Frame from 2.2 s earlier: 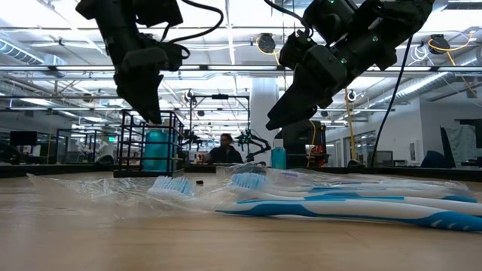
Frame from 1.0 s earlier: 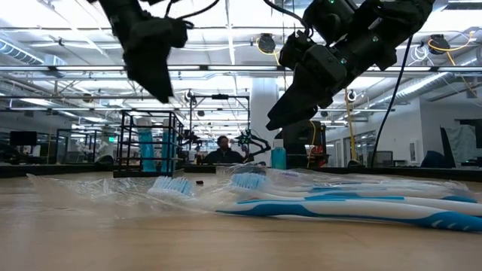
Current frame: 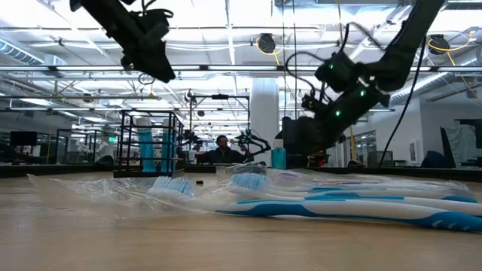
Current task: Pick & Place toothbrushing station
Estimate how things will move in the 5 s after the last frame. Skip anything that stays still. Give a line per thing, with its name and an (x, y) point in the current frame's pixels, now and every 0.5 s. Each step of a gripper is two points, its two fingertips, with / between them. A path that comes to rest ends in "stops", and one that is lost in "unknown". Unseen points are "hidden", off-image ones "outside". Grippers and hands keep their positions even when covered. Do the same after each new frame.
blue mouthwash bottle: (279, 156) (279, 156) (278, 156) (276, 156) (275, 156) (273, 156) (272, 155) (259, 140) (249, 126) stops
robot's left gripper: (168, 81)/(174, 79) (166, 83)/(173, 81) (168, 83)/(174, 81) (167, 83)/(174, 81) (167, 83)/(174, 81) (167, 83)/(174, 81) (174, 79)/(180, 75) (220, 83)/(224, 77) (248, 98)/(250, 93) (251, 107)/(254, 101) (252, 113)/(255, 108)
robot's right gripper: (294, 153)/(306, 154) (278, 170)/(289, 169) (274, 172)/(282, 171) (271, 172)/(278, 171) (271, 171)/(277, 170) (271, 169)/(275, 169) (271, 169)/(273, 169) (254, 147)/(255, 148) (246, 141)/(246, 142) stops

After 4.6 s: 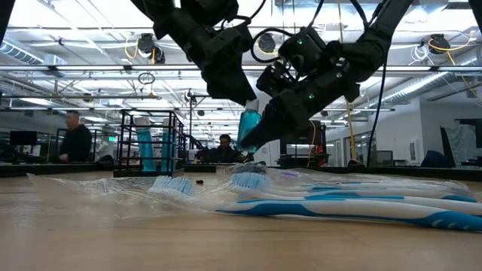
blue mouthwash bottle: (249, 126) (248, 126) (248, 124) (238, 108) (205, 79) (170, 85) (157, 99) (156, 116) (157, 130) (158, 137) (157, 143)
robot's left gripper: (251, 107)/(254, 101) (252, 114)/(255, 109) (254, 110)/(257, 106) (252, 90)/(254, 87) (204, 54)/(206, 51) (170, 73)/(172, 71) (163, 79)/(165, 77) (162, 102)/(165, 100) (162, 112)/(165, 109) (159, 118)/(162, 115) (163, 130)/(166, 126)
robot's right gripper: (245, 140)/(245, 141) (244, 140)/(245, 141) (244, 139)/(244, 140) (249, 145)/(249, 147) (262, 139)/(263, 143) (268, 127)/(270, 133) stops

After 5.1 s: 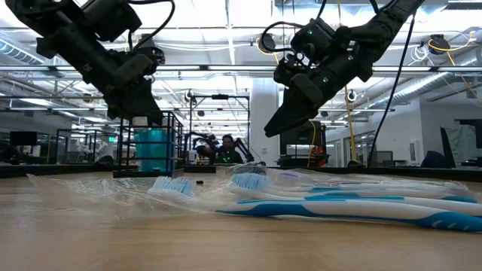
robot's left gripper: (163, 129)/(166, 125) (165, 127)/(169, 122) (167, 124)/(171, 119) (168, 104)/(173, 98) (157, 49)/(159, 40) (138, 20)/(138, 9) stops
robot's right gripper: (268, 127)/(270, 132) (268, 127)/(270, 132) (268, 127)/(270, 132) (268, 127)/(270, 132) (283, 114)/(284, 122) (348, 119)/(345, 130) (348, 153)/(345, 155) (349, 175)/(345, 174) (348, 174)/(345, 174) (348, 174)/(345, 174) (343, 184)/(340, 182)

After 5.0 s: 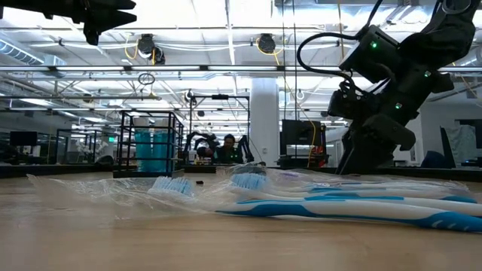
purple and white toothbrush: (334, 177) (334, 177) (333, 173) (324, 153) (293, 102) (274, 71) (274, 64) (274, 49) (276, 39) (278, 33) (278, 30)
robot's left gripper: (139, 19)/(138, 8) (139, 19)/(138, 8) (139, 19)/(138, 8) (139, 19)/(138, 8) (139, 19)/(138, 8) (139, 19)/(138, 7) (139, 19)/(138, 7) (140, 7)/outside (166, 29)/(171, 22) (220, 34)/(222, 24) (252, 22)/(257, 6)
robot's right gripper: (343, 184)/(340, 182) (344, 184)/(341, 183) (342, 183)/(342, 183) (326, 149)/(326, 149) (282, 85)/(282, 85) (273, 69)/(273, 69) (273, 65)/(273, 65) (274, 47)/(274, 47) (274, 43)/(274, 44) (275, 34)/(275, 35) (275, 31)/(275, 32)

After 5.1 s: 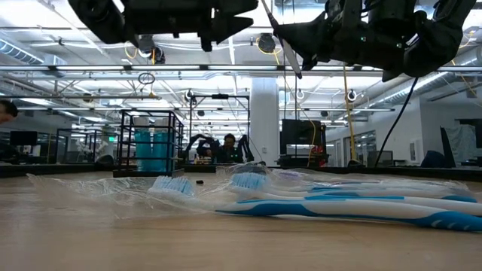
purple and white toothbrush: (279, 30) (279, 29) (279, 29) (279, 29) (263, 17) (229, 13) (193, 35) (161, 56) (150, 75) (152, 97) (157, 117)
robot's left gripper: (253, 19)/(259, 2) (269, 17)/outside (270, 8)/outside (271, 4)/outside (269, 1)/outside outside (198, 10)/(199, 10) (160, 28)/(160, 27) (152, 58)/(153, 57) (158, 81)/(159, 81) (164, 94)/(166, 94)
robot's right gripper: (275, 31)/(275, 32) (275, 30)/(275, 31) (275, 31)/(275, 32) (275, 31)/(275, 32) (275, 33)/(274, 34) (277, 34)/(274, 46) (277, 40)/(273, 53) (277, 44)/(273, 55) stops

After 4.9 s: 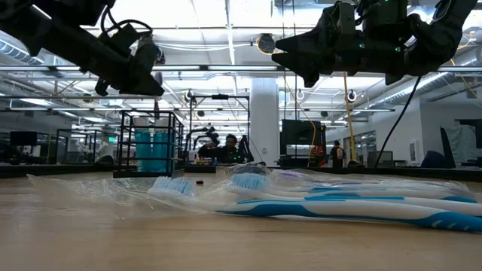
purple and white toothbrush: (157, 116) (158, 118) (160, 117) (160, 117) (156, 124) (153, 128) stops
robot's left gripper: (164, 93)/(165, 92) (164, 95)/(165, 95) (160, 94)/(169, 90) (158, 94)/(170, 91) (153, 104)/(165, 102) (152, 105)/(164, 102) (136, 95)/(148, 91) (136, 60)/(145, 50) (138, 61)/(147, 52) (143, 72)/(153, 65) (143, 72)/(154, 65)
robot's right gripper: (276, 45)/(274, 57) (276, 45)/(273, 57) (276, 48)/(273, 59) (276, 50)/(273, 61) (276, 50)/(274, 61) (276, 50)/(274, 62) (276, 50)/(274, 62) (285, 119)/(289, 123) (297, 162)/(301, 162) (283, 180)/(289, 180) (290, 184)/(291, 184)

